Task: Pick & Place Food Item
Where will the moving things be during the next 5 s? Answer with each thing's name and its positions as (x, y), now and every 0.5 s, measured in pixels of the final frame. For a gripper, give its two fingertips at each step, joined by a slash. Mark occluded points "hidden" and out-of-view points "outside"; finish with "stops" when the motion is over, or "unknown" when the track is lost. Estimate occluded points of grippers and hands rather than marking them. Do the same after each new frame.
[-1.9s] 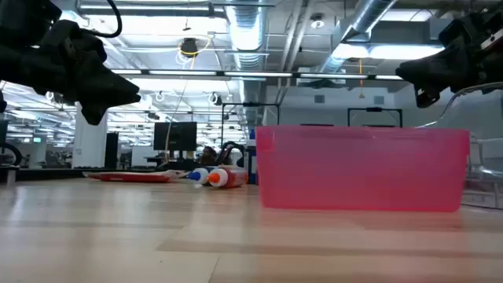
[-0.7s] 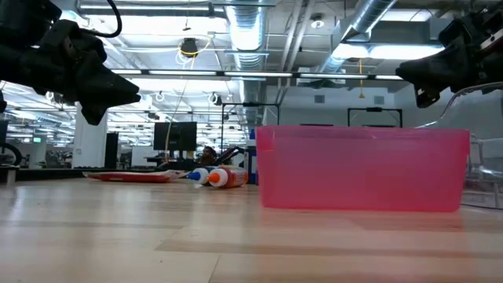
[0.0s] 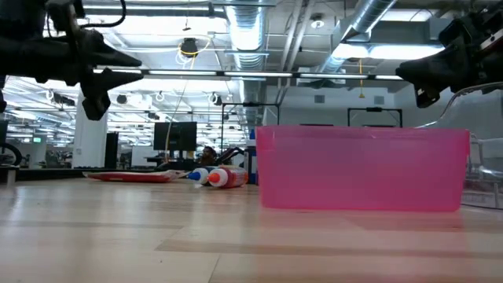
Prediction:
red food packet: (135, 176) (135, 176) (135, 176) (135, 176) (135, 176) (135, 176) (135, 176) (137, 176) (160, 172) (185, 149) (225, 108)
robot's left gripper: (144, 78)/(143, 68) (149, 68)/(147, 56) (162, 37)/(161, 22) (150, 87)/(158, 80) (108, 124)/(121, 115) (98, 151)/(108, 143) (102, 171)/(113, 163) (108, 182)/(123, 172) (114, 180)/(114, 179) (154, 142)/(154, 141) (167, 96)/(167, 96)
robot's right gripper: (399, 70)/(396, 73) (399, 70)/(396, 73) (411, 3)/(407, 8) outside outside outside outside outside/(408, 9) outside/(407, 10) outside/(408, 9) outside/(410, 6)

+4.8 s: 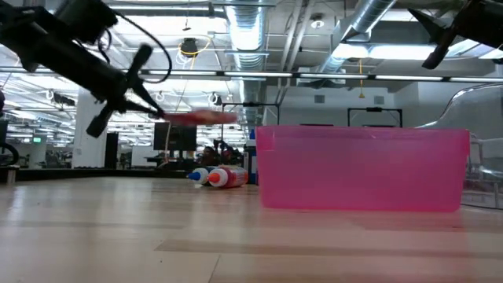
red food packet: (200, 118) (264, 93) (324, 80) (337, 103) hidden hidden hidden hidden hidden hidden hidden
robot's left gripper: (166, 113)/(166, 113) (196, 69)/(196, 69) (274, 82)/(274, 82) (282, 101)/(282, 100) (278, 105)/(287, 89) (242, 28)/(248, 10) (154, 67)/(153, 47) outside outside outside outside
robot's right gripper: outside/(410, 6) outside/(410, 6) outside/(411, 4) outside/(412, 0) outside/(412, 1) outside/(412, 0) outside outside outside outside outside

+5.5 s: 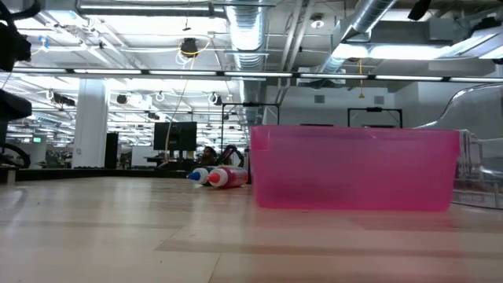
tan pastry with dark topping: hidden hidden (41, 122) (122, 86) (237, 36) (263, 21) (267, 12) (268, 11) stops
robot's left gripper: outside outside outside (162, 90)/(164, 85) (222, 44)/(224, 39) (254, 27)/(257, 21) (256, 23)/(258, 17) (257, 21)/(259, 15) stops
robot's right gripper: outside outside outside outside outside outside outside/(291, 10) outside/(289, 6) outside/(288, 7) outside/(288, 2) outside

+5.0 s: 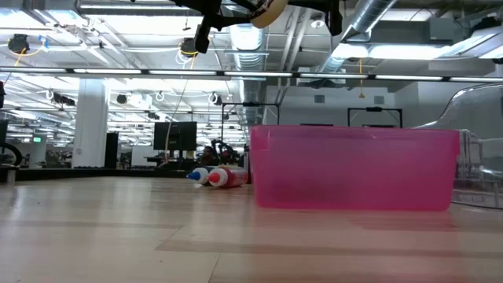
tan pastry with dark topping: (270, 9) (270, 9) (269, 9) (266, 5) (282, 24) hidden hidden hidden hidden hidden hidden
robot's left gripper: (258, 18)/(260, 12) (257, 19)/(261, 12) (257, 21)/(262, 9) (244, 17)/outside (196, 19)/(206, 3) (176, 38)/(186, 22) (183, 36)/(191, 16) (205, 25)/(213, 1) (203, 1)/outside outside outside
robot's right gripper: outside outside outside outside (297, 7)/(297, 7) outside outside outside outside outside outside

